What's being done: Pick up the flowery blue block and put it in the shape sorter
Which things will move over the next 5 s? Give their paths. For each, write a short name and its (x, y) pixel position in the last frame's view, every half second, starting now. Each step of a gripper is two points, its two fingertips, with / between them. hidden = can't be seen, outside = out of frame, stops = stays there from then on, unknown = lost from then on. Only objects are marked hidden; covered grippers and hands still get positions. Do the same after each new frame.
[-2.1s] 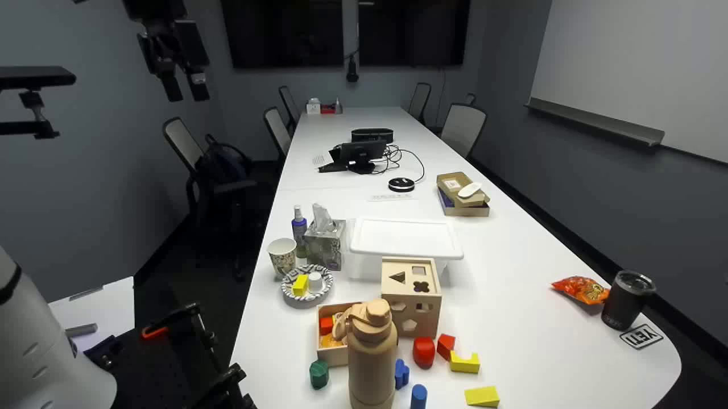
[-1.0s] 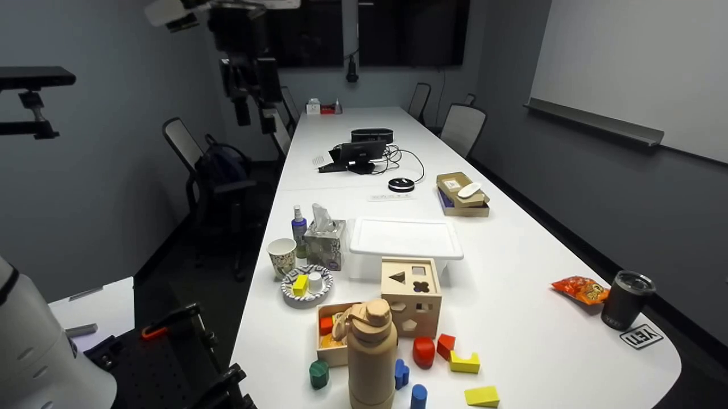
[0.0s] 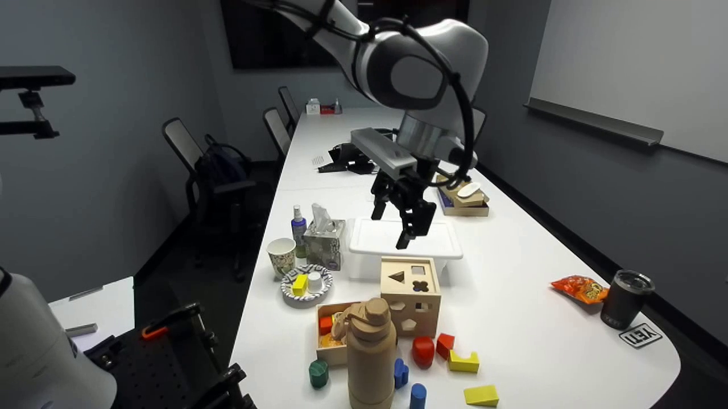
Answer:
gripper: (401, 246)/(377, 220) (411, 293)/(389, 261) (414, 329)/(393, 294) (415, 351)/(395, 315) (420, 360)/(400, 325) (414, 373)/(395, 337) (414, 381)/(394, 344) (409, 390)/(390, 352) (405, 386)/(391, 359) (404, 384)/(395, 368) (410, 373)/(401, 357)

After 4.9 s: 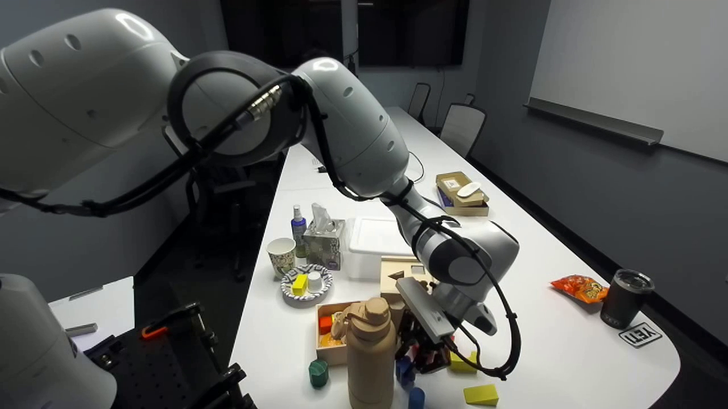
blue flower-shaped block: (405, 374) (416, 335) (426, 298) (427, 272) (421, 272) (421, 277) stops
gripper: (407, 377)/(399, 361) (420, 342)/(411, 328) (429, 302)/(421, 288) (428, 273)/(422, 261) (421, 274)/(417, 262) (421, 278)/(418, 266) (417, 279)/(415, 267) stops

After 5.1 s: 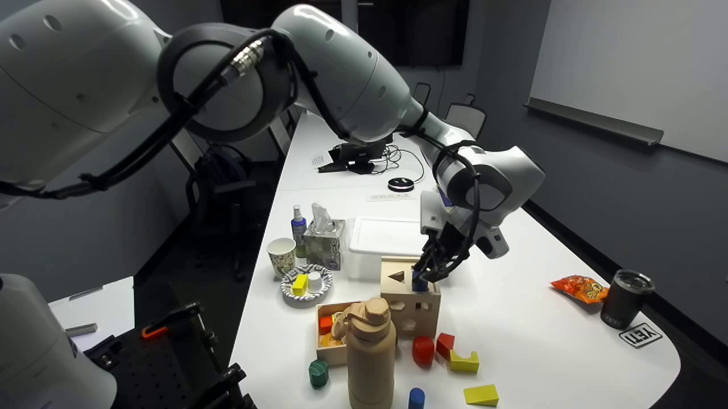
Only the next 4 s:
gripper: (417, 283)/(417, 272) (420, 284)/(420, 273) (420, 284)/(420, 273) (420, 284)/(420, 273) (418, 282)/(418, 271) (412, 287)/(412, 276) (413, 292)/(413, 274) (420, 287)/(419, 262) (433, 261)/(427, 238)

